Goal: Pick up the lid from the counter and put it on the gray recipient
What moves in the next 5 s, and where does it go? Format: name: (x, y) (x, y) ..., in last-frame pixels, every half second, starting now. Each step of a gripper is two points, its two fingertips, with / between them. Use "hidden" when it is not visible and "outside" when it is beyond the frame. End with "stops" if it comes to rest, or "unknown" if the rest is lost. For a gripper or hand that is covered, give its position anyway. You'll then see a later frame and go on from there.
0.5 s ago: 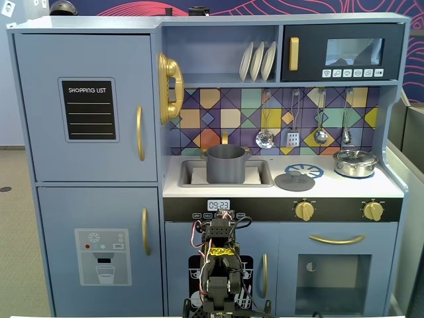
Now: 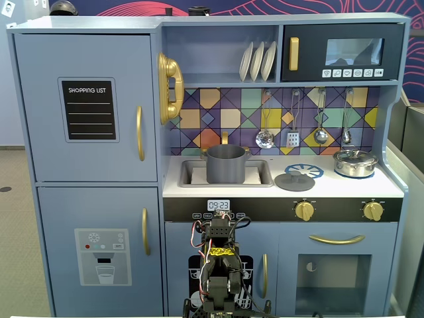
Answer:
gray pot lid: (295, 182) (295, 182) (295, 182) (295, 182) (295, 182) (295, 182) (297, 181) (291, 173) (265, 155) (239, 138) (231, 145)
black robot gripper: (225, 223)/(221, 223) (252, 201)/(245, 202) (280, 179)/(269, 181) (296, 178)/(284, 180) (302, 178)/(288, 180) (306, 178)/(293, 179) (306, 176)/(296, 177) (294, 167)/(288, 168) (268, 150)/(262, 150) (242, 132)/(236, 132) (233, 139)/(227, 139)

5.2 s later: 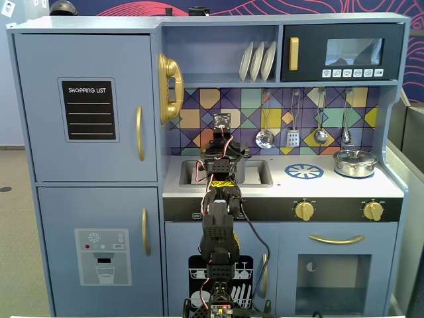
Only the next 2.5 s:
black robot gripper: (230, 142)/(224, 142) (233, 143)/(223, 143) (235, 145)/(223, 145) (234, 164)/(222, 164) (229, 193)/(221, 193) (225, 223)/(221, 223)

